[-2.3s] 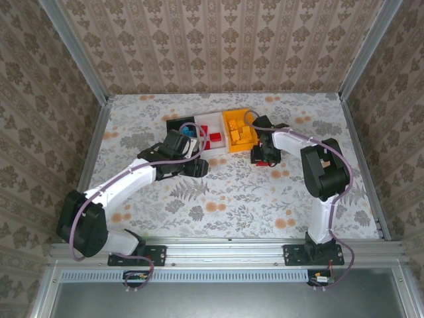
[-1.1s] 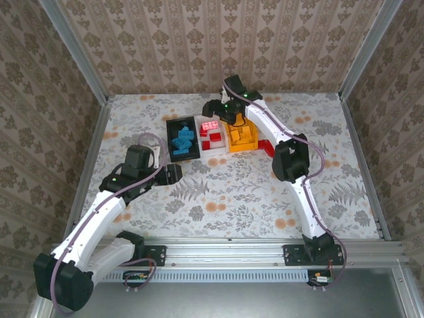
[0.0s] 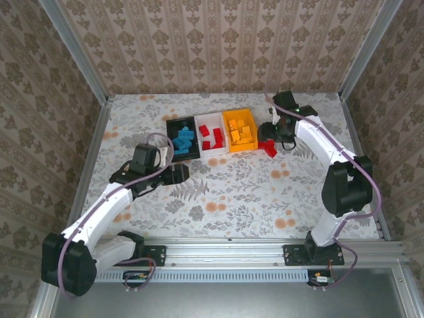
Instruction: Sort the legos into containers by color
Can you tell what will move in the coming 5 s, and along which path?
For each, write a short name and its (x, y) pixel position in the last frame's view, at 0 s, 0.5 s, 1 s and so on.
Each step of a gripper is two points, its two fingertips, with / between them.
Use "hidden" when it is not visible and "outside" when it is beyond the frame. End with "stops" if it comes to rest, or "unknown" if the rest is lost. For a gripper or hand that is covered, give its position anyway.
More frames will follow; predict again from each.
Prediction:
red lego brick: (270, 150) (271, 151) (271, 152) (272, 155) (256, 143) (226, 128) (203, 125) stops
robot's left gripper: (172, 175)/(188, 173) (182, 176)/(197, 174) (182, 178)/(197, 176) (182, 178)/(198, 176) (183, 178)/(198, 176) (181, 177)/(196, 175) (168, 181)/(184, 177) (167, 183)/(183, 179) (167, 183)/(183, 179) (171, 183)/(186, 179) (177, 183)/(193, 180)
robot's right gripper: (261, 138)/(277, 138) (268, 161)/(284, 156) (266, 154)/(280, 150) (268, 151)/(275, 150) (264, 148)/(270, 148) (214, 119)/(218, 123) (200, 119)/(205, 126) (199, 116)/(206, 125) (203, 106)/(212, 113) (267, 117)/(283, 124) (271, 138)/(284, 142)

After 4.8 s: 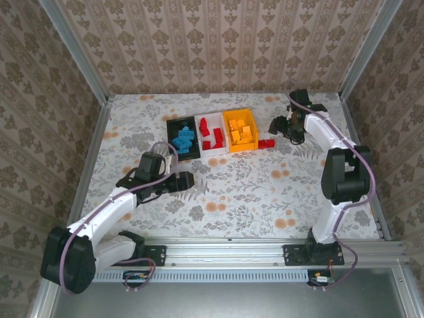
small red lego brick: (270, 143) (270, 143) (271, 147) (273, 154) (275, 160) (274, 161) (273, 160) (274, 159) (273, 158) hidden (209, 138)
robot's left gripper: (177, 184)/(192, 180) (176, 183)/(192, 180) (176, 183)/(192, 180) (176, 183)/(192, 180) (177, 183)/(193, 179) (176, 181)/(192, 178) (176, 182)/(192, 179) (175, 183)/(192, 180) (175, 182)/(191, 179) (169, 182)/(185, 178) (167, 185)/(183, 180)
robot's right gripper: (273, 132)/(288, 138) (268, 135)/(280, 138) (268, 139)/(279, 142) (270, 149)/(279, 152) (265, 157)/(279, 160) (270, 160)/(281, 161) (268, 160)/(282, 161) (269, 158)/(278, 159) (261, 143)/(269, 144) (212, 123)/(224, 124) (211, 128)/(227, 129)

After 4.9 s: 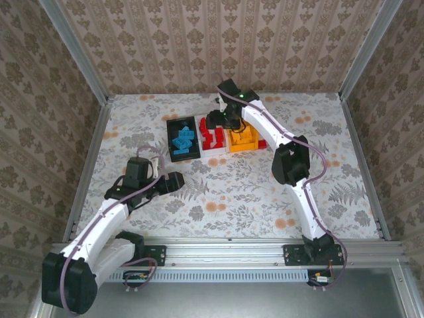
red lego brick: (262, 144) (262, 144) (260, 144) (258, 143) (256, 144) (258, 148) (263, 148) (263, 148) (264, 149) (266, 152) (264, 160)
robot's left gripper: (166, 184)/(182, 180) (168, 184)/(183, 179) (171, 182)/(186, 176) (174, 184)/(189, 179) stops
robot's right gripper: (210, 128)/(225, 128) (233, 125)/(249, 127) (266, 131)/(271, 136) (258, 137)/(261, 141) (252, 140)/(256, 143) (262, 159)/(266, 163) (258, 146)/(274, 151) (255, 145)/(272, 146) (259, 149)/(271, 149) (261, 151)/(272, 151) (261, 167)/(271, 169)

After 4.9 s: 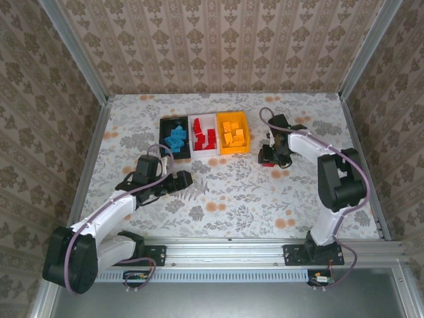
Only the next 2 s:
red lego brick: (268, 163) (249, 149) (231, 137) (221, 136) (210, 134)
robot's left gripper: (176, 185)/(191, 179) (181, 178)/(196, 172) (163, 172)/(180, 165) (123, 171)/(142, 159) (115, 158)/(138, 152)
robot's right gripper: (262, 162)/(272, 163) (252, 170)/(260, 173) (219, 130)/(227, 133) (234, 123)/(253, 128) (281, 153)/(302, 155)

